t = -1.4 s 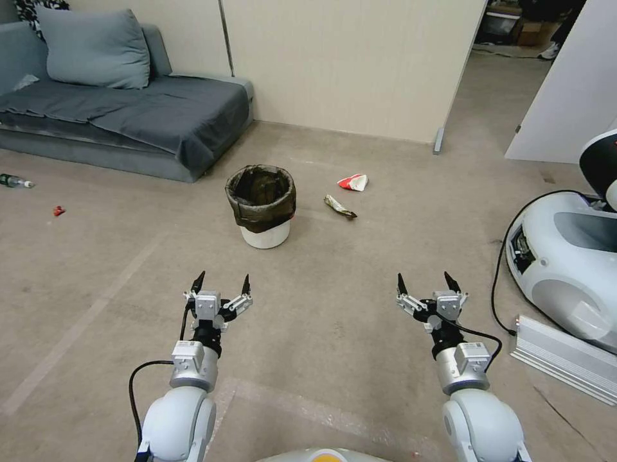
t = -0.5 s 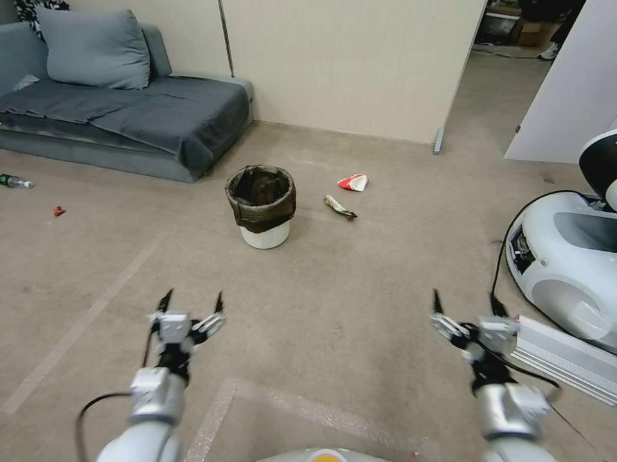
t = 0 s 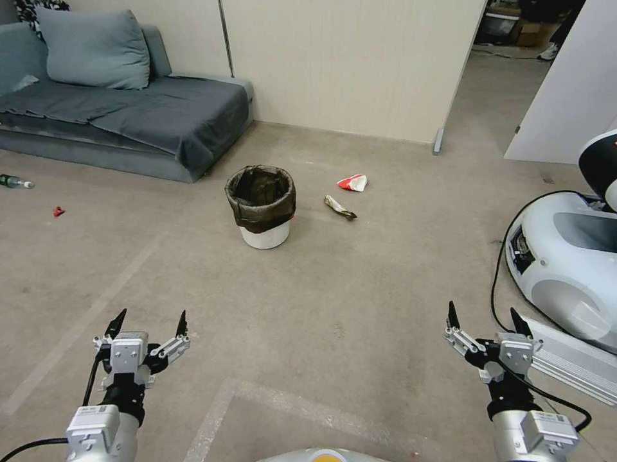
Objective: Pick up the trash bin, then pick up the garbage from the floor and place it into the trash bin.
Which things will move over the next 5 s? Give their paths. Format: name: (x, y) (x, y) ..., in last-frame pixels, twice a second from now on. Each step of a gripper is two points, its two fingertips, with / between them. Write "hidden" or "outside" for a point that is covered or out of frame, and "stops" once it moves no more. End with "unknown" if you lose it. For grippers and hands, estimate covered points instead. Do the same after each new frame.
white trash bin with black liner: (261, 205) (259, 215) (257, 224) (255, 234) (252, 256) (248, 279) (241, 307) (235, 334) (232, 346) (229, 352) (229, 352)
gold and silver snack wrapper: (339, 207) (340, 216) (341, 224) (342, 233) (345, 251) (348, 270) (351, 293) (354, 314) (355, 322) stops
crushed red and white paper cup: (354, 183) (355, 190) (356, 196) (358, 203) (361, 218) (365, 232) (368, 249) (371, 266) (372, 272) stops
robot's left gripper: (124, 312)/(184, 312) (126, 311)/(185, 311) (129, 312)/(187, 312) (130, 311)/(188, 312) (130, 312)/(189, 313) (129, 311)/(188, 312) (126, 312)/(185, 312) (126, 313)/(185, 313) (149, 303)/(196, 303) (152, 300)/(197, 299) (148, 310)/(192, 308)
robot's right gripper: (511, 310)/(451, 304) (505, 312)/(447, 306) (504, 313)/(446, 308) (506, 316)/(448, 311) (506, 317)/(447, 311) (503, 317)/(445, 312) (504, 316)/(446, 311) (503, 316)/(445, 311) (502, 327)/(447, 317) (495, 328)/(441, 319) (487, 329)/(434, 320)

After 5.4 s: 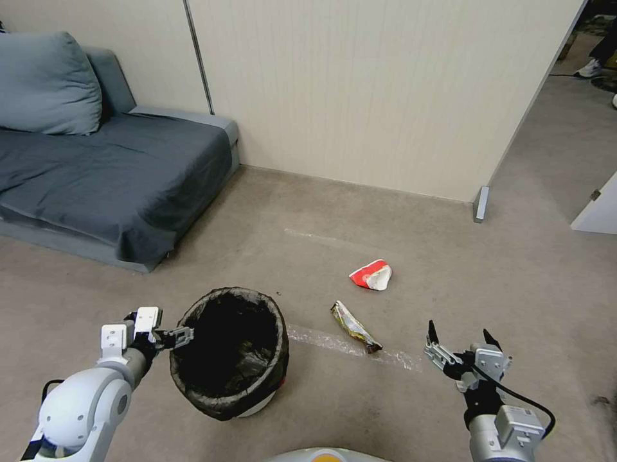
white trash bin with black liner: (229, 352) (229, 352) (230, 352) (230, 349) (233, 329) (237, 321) (234, 320) (230, 320) (230, 317) (232, 313) (233, 310)
robot's left gripper: (151, 322)/(194, 321) (159, 326)/(196, 326) (179, 327)/(192, 328) (186, 328)/(189, 328) (187, 306)/(187, 306) (186, 294)/(187, 294) (179, 293)/(180, 293) (176, 291)/(176, 291) (175, 289)/(176, 289) (177, 284)/(178, 284) (179, 281)/(180, 281)
robot's right gripper: (484, 331)/(431, 322) (481, 332)/(429, 323) (477, 331)/(425, 323) (477, 330)/(425, 322) (490, 324)/(436, 315) (471, 310)/(421, 309) (412, 278)/(376, 281) (372, 297)/(343, 300) (361, 309)/(332, 312) (368, 320)/(339, 321) (364, 327)/(341, 329)

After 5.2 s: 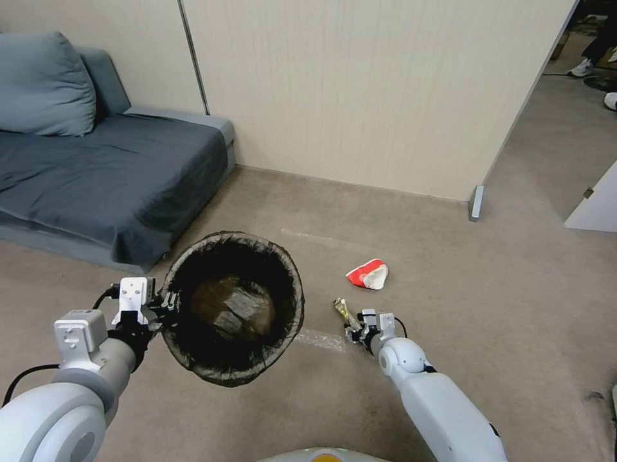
white trash bin with black liner: (233, 308) (234, 305) (236, 307) (238, 309) (239, 311) (239, 311) (239, 312) (240, 313) (240, 316) (238, 322) (237, 324)
gold and silver snack wrapper: (354, 325) (361, 322) (339, 262) (318, 203) (241, 219) (225, 273) (239, 304) (243, 327) (243, 339) (242, 347) (241, 350)
robot's left gripper: (179, 279)/(180, 279) (180, 277)/(181, 277) (181, 278)/(182, 278) (184, 279)/(185, 279) (186, 281)/(187, 281) (186, 281)/(187, 281) (187, 281)/(187, 281) (186, 280)/(187, 280) (188, 284)/(189, 284) (185, 292)/(186, 292) (184, 291)/(185, 291)
robot's right gripper: (360, 328)/(345, 329) (353, 328)/(352, 328) (353, 273)/(353, 273) (315, 206)/(315, 206) (211, 229)/(211, 229) (214, 293)/(214, 293) (233, 303)/(219, 316) (249, 249)/(209, 278) (381, 178)/(338, 192) (444, 242)/(398, 253) (465, 270)/(419, 275)

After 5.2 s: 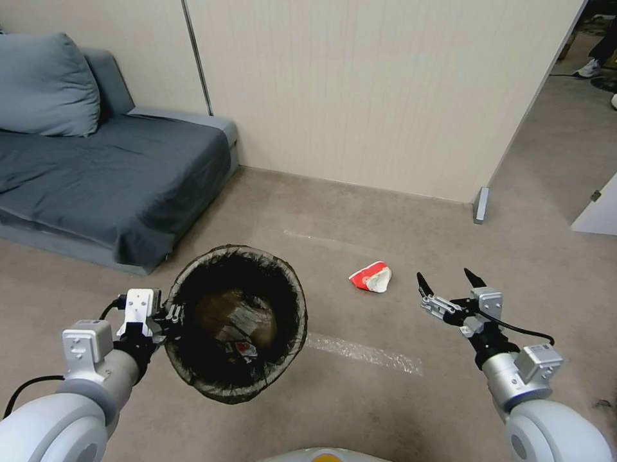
crushed red and white paper cup: (372, 277) (374, 292) (376, 301) (376, 304) (376, 304) (376, 304) (373, 304) (369, 305) (372, 305) (384, 273) (377, 219)
robot's right gripper: (465, 271)/(419, 275) (461, 273)/(416, 277) (450, 277)/(407, 280) (429, 306)/(393, 299) (413, 307)/(382, 296) (407, 309)/(377, 297) (392, 313)/(365, 301) (382, 309)/(370, 304) (377, 305)/(377, 305) (392, 267)/(392, 267) (391, 206)/(390, 206)

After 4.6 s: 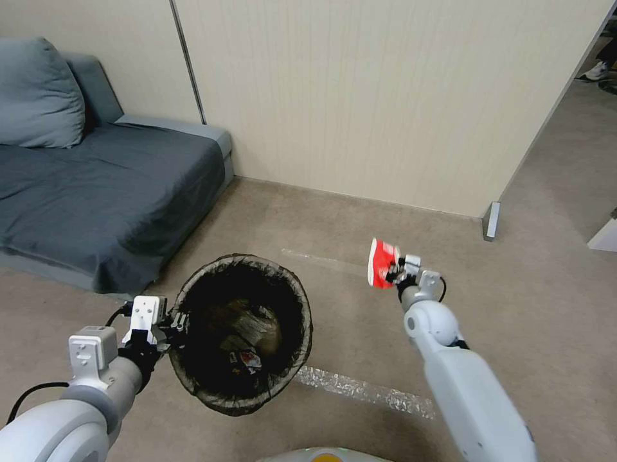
crushed red and white paper cup: (387, 265) (374, 208) (281, 228) (254, 275) (234, 320) (243, 343) (249, 331) (245, 331) (243, 333) stops
robot's right gripper: (394, 253)/(394, 253) (381, 200)/(381, 200) (293, 210)/(293, 210) (245, 263)/(245, 263) (244, 300)/(244, 301) (259, 295)/(240, 316) (315, 213)/(274, 240) (425, 228)/(381, 240) (457, 251)/(411, 257) stops

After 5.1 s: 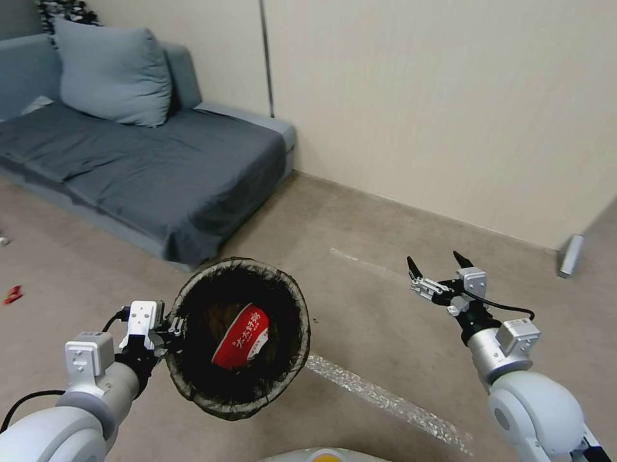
robot's right gripper: (454, 253)/(409, 259) (453, 256)/(408, 262) (449, 257)/(405, 262) (448, 257)/(404, 263) (447, 258)/(404, 264) (442, 259)/(399, 264) (443, 261)/(400, 265) (444, 262)/(401, 266) (442, 263)/(399, 267) (439, 265)/(398, 269) (438, 266)/(396, 270)

